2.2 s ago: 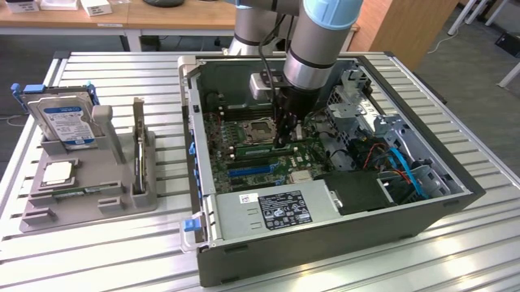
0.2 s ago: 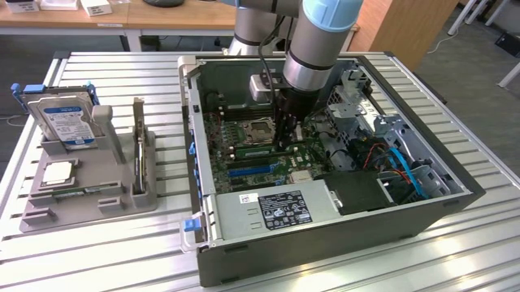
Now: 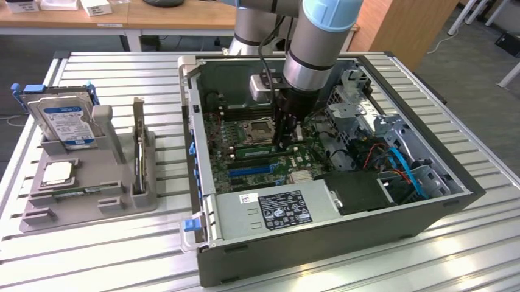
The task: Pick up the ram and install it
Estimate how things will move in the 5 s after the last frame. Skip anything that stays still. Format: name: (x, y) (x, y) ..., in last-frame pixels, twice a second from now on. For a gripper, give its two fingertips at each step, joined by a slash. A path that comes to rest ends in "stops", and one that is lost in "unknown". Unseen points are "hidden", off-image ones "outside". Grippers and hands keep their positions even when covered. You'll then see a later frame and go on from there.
black robot gripper: (280, 152)/(277, 143) (280, 152)/(277, 143) (281, 149)/(278, 140) (282, 146)/(278, 137) (283, 142)/(280, 133) (284, 139)/(281, 130) (284, 137)/(281, 128) stops

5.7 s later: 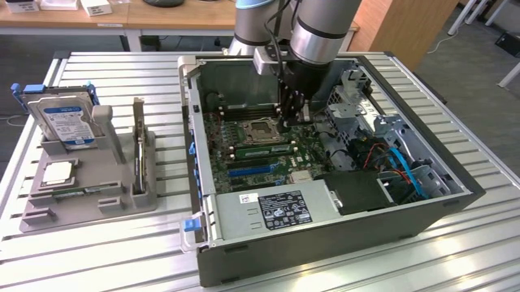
black robot gripper: (283, 133)/(282, 131) (286, 133)/(286, 130) (290, 132)/(289, 130) (294, 132)/(293, 129) (298, 132)/(297, 129) (299, 132)/(298, 130) (298, 134)/(297, 132) (297, 136)/(296, 133) (297, 137)/(296, 135) stops

